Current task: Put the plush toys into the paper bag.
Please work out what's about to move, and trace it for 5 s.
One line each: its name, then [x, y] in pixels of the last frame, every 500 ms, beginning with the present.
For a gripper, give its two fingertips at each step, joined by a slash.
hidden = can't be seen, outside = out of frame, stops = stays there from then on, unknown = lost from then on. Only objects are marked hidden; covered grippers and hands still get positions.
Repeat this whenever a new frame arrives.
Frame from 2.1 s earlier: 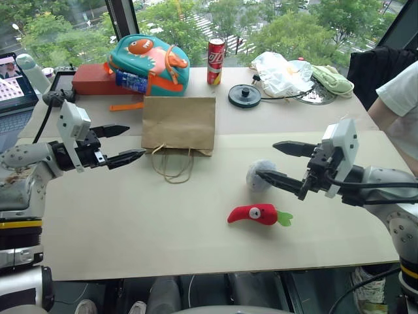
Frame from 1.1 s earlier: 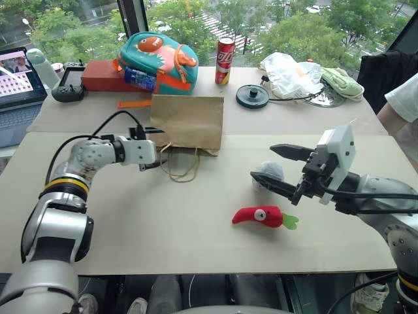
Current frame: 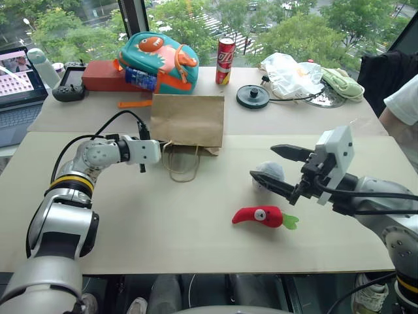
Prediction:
brown paper bag: [187, 124] [186, 124] [187, 126] [188, 126] [188, 126] [191, 125] [191, 125] [191, 125] [190, 128] [187, 133] [190, 136]
left gripper: [168, 142]/[168, 144] [168, 134]/[168, 137] [167, 135]/[167, 141] [161, 129]/[166, 147] [157, 101]/[169, 130] [157, 124]/[163, 152] [174, 136]/[175, 157] [178, 141]/[179, 151] [178, 145]/[178, 148] [173, 148]/[173, 150] [177, 140]/[177, 143]
right gripper: [270, 148]/[250, 172] [266, 146]/[245, 170] [261, 145]/[241, 168] [262, 146]/[242, 169] [265, 147]/[244, 169] [265, 147]/[244, 169] [275, 146]/[251, 169] [276, 146]/[252, 168] [269, 149]/[246, 172] [251, 158]/[229, 182] [220, 167]/[212, 175]

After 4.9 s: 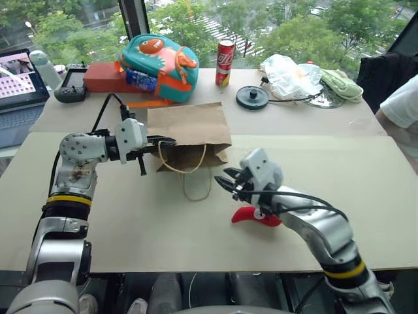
brown paper bag: [189, 136] [191, 137] [193, 138] [193, 137] [193, 137] [193, 137] [193, 136] [194, 136] [194, 136] [186, 134] [177, 133]
grey plush ball: [268, 177] [268, 177] [266, 177] [266, 177] [266, 177] [266, 177] [267, 178] [265, 175] [241, 140] [207, 138] [205, 131]
left gripper: [176, 140]/[176, 143] [181, 138]/[181, 141] [184, 127]/[184, 130] [183, 123]/[184, 126] [183, 119]/[184, 122] [183, 118]/[184, 122] [183, 118]/[183, 122] [182, 118]/[183, 121] [184, 117]/[185, 120] [186, 118]/[186, 121] [189, 119]/[189, 122]
right gripper: [223, 169]/[214, 177] [208, 157]/[204, 164] [204, 163]/[201, 168] [208, 156]/[204, 160] [212, 150]/[208, 152] [257, 158]/[242, 165] [275, 166]/[256, 177] [271, 166]/[257, 176] [246, 134]/[232, 142] [212, 131]/[199, 141] [206, 123]/[192, 135]

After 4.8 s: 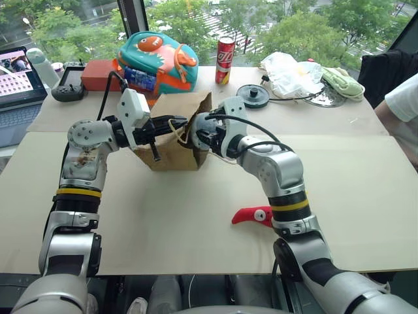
brown paper bag: [175, 132] [179, 134] [187, 143] [188, 150] [185, 147] [185, 145] [183, 145] [180, 145] [176, 145] stops
grey plush ball: [205, 131] hidden hidden [194, 152] [182, 151] [178, 150] hidden hidden hidden hidden hidden
red chili plush toy: [265, 217] [265, 217] [265, 217] [263, 216] [264, 216] [258, 187] [229, 157] [201, 151] [193, 159] hidden hidden
left gripper: [187, 118]/[187, 122] [191, 119]/[192, 122] [199, 134]/[200, 137] [198, 139]/[198, 143] [189, 129]/[190, 132] [187, 126]/[188, 129] [189, 127]/[190, 130] [192, 127]/[192, 130] stops
right gripper: [209, 124]/[196, 133] [202, 122]/[186, 138] [241, 150]/[223, 167] [267, 184]/[252, 205] [265, 201]/[257, 211] [259, 179]/[254, 185] [231, 151]/[227, 157] [202, 141]/[198, 148] [208, 144]/[198, 159] [228, 154]/[213, 175] [221, 166]/[215, 176]

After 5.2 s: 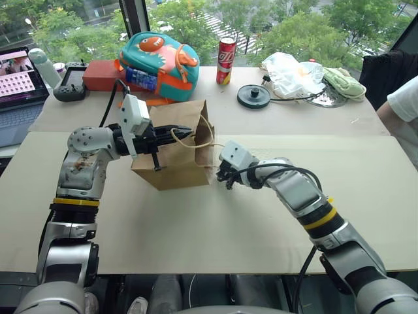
brown paper bag: [174, 145] [179, 143] [198, 141] [213, 142] [211, 141] [213, 142] [212, 142] [212, 142] [208, 143] stops
red chili plush toy: hidden hidden hidden [208, 157] [204, 154] [206, 155] [205, 155] [204, 154] [199, 150] stops
left gripper: [192, 128]/[193, 131] [192, 128]/[193, 130] [194, 123]/[195, 125] [193, 118]/[194, 120] [182, 111]/[204, 124] [159, 128]/[174, 140] [160, 139]/[174, 154] [175, 143]/[189, 162] [182, 147]/[201, 168] [187, 147]/[209, 165] [196, 151]/[205, 157]
right gripper: [219, 170]/[217, 174] [226, 158]/[223, 161] [233, 146]/[230, 149] [233, 141]/[230, 143] [240, 122]/[217, 145] [261, 110]/[241, 133] [233, 171]/[233, 173] [218, 157]/[217, 158] [211, 147]/[210, 149] [209, 144]/[208, 146] [207, 144]/[206, 146]

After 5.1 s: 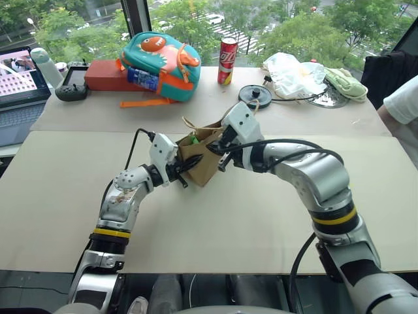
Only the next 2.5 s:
brown paper bag: [209, 147] [210, 147] [205, 168] [202, 185] [205, 185] [206, 185]
red chili plush toy: [197, 147] [195, 148] [183, 162] [182, 179] stops
left gripper: [199, 152]/[203, 156] [197, 153]/[200, 156] [182, 168]/[184, 172] [177, 180]/[180, 187] [168, 166]/[177, 192] [161, 152]/[168, 191]
right gripper: [206, 145]/[206, 147] [237, 167]/[236, 169] [275, 166]/[274, 169] [284, 172]/[283, 175] [282, 171]/[282, 174] [281, 171]/[281, 173]

